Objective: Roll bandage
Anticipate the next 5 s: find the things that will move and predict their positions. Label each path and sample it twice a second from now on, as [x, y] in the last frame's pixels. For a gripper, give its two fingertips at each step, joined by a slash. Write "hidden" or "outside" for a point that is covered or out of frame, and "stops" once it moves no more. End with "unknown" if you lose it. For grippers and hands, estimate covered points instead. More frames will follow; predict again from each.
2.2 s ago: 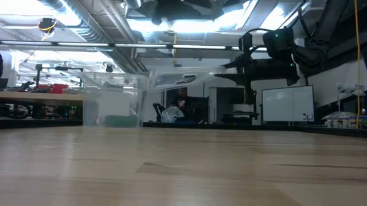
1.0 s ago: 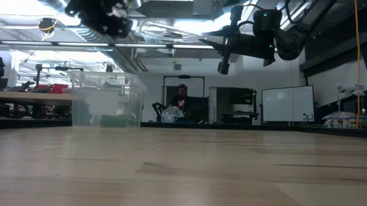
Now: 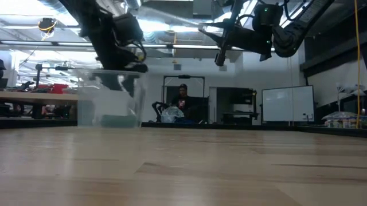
clear plastic box: [110, 98] [152, 97] [168, 98] [169, 98] [169, 98] [169, 98] [169, 98] [169, 98] [170, 98] stops
clear plastic lid: [171, 18] [174, 11] [179, 6] [182, 7] [178, 24] [174, 42] [171, 65] [171, 67] [172, 68] [173, 70] [174, 71]
green bandage roll: [118, 121] [147, 122] [160, 122] [160, 122] [160, 122] [160, 122] [161, 122] [161, 122] [162, 122] stops
robot's left gripper: [121, 94]/[130, 94] [164, 104]/[172, 101] [190, 84]/[196, 80] [147, 60]/[155, 61] [123, 43]/[131, 44] [115, 44]/[123, 47] [102, 35]/[109, 40] [109, 40]/[117, 43] [127, 52]/[134, 53] [136, 77]/[142, 79] [140, 77]/[146, 79]
robot's right gripper: [199, 24]/[198, 28] [202, 18]/[201, 22] [204, 9]/[202, 13] [208, 15]/[207, 19] [204, 34]/[203, 38] [204, 49]/[204, 53] [205, 56]/[205, 60] [203, 58]/[203, 61] [203, 61]/[204, 65] [202, 62]/[204, 71] [203, 62]/[205, 76]

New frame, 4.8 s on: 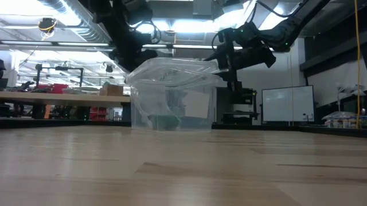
robot's left gripper: [140, 77]/[146, 79] [140, 78]/[146, 80] [140, 78]/[146, 80] [146, 73]/[152, 75] [139, 42]/[146, 43] [109, 4]/[115, 2] [72, 23]/[74, 16] [70, 70]/[70, 64] [95, 67]/[93, 58] [96, 88]/[93, 82] [95, 91]/[92, 86]
robot's right gripper: [202, 61]/[204, 74] [207, 65]/[210, 78] [206, 59]/[208, 74] [207, 67]/[210, 82] [207, 71]/[210, 84] [216, 29]/[213, 43] outside/[229, 7] outside/[249, 0] [270, 34]/[271, 46] [269, 44]/[268, 57] [268, 44]/[264, 59]

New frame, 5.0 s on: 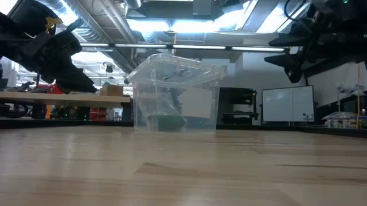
robot's left gripper: [95, 91]/[92, 86] [94, 92]/[91, 87] [91, 96]/[88, 92] [90, 97]/[87, 93] [90, 97]/[87, 92] [94, 74]/[90, 67] [95, 64]/[90, 56] [97, 60]/[92, 52] [100, 55]/[96, 46] stops
robot's right gripper: [268, 44]/[264, 59] [268, 78]/[268, 88] [272, 90]/[273, 99] [272, 90]/[273, 99] [272, 90]/[273, 99] [274, 74]/[274, 85] [276, 62]/[275, 73] [283, 48]/[281, 61] [284, 50]/[281, 63] [284, 50]/[281, 63] [292, 44]/[285, 59]

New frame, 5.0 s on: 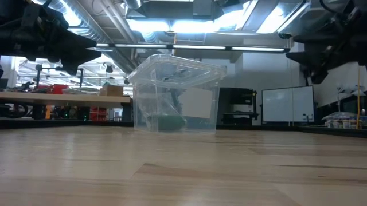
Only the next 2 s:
robot's right gripper: [292, 44]/[285, 59] [298, 39]/[289, 55] stops

